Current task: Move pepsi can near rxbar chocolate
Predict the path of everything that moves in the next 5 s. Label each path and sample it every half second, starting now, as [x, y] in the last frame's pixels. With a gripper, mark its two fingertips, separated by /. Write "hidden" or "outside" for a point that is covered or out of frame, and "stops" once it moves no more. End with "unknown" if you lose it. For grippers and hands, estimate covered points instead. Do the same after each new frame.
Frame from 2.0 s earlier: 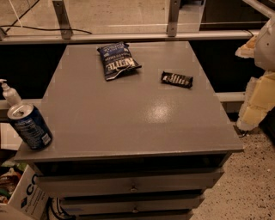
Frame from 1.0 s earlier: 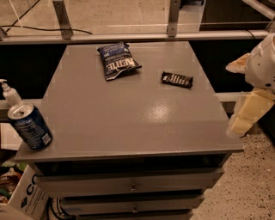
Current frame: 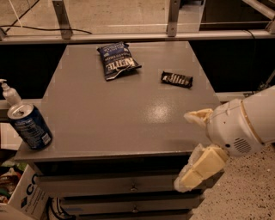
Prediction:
robot gripper: [185, 116]/[178, 187] [164, 126]/[152, 201] [157, 129]/[144, 206] [138, 125]/[126, 197] [110, 114]/[101, 183] [89, 117]/[80, 187] [68, 119]/[59, 192] [72, 116]/[60, 189] [64, 107]/[46, 179] [56, 103]/[35, 169] [46, 108]/[29, 158]

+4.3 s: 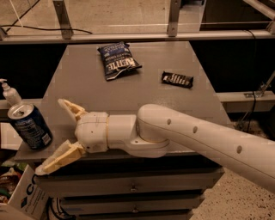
blue pepsi can: [30, 126] [31, 127] [31, 127] [37, 126] [61, 119] [84, 110] [99, 105] [108, 100] [129, 87] [147, 71] [165, 64]
robot gripper: [59, 101]/[37, 172] [49, 107]/[31, 162] [39, 112]/[25, 151] [39, 115]/[27, 143] [64, 110]/[50, 137] [90, 102]/[74, 129] [105, 97]/[88, 123] [115, 92]/[97, 117] [136, 80]/[117, 103] [154, 65]/[134, 83] [172, 58]/[153, 74]

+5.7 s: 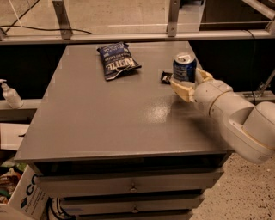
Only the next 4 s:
blue pepsi can: [184, 72] [189, 75] [186, 74] [184, 74] [186, 76] [188, 79] stops
robot gripper: [190, 67]/[171, 81] [196, 70]/[176, 83] [192, 69]/[173, 81] [193, 69]/[170, 82] [202, 69]/[166, 88] [211, 70]/[162, 93] [213, 70]/[160, 95] [224, 68]/[171, 97] [235, 66]/[182, 98]

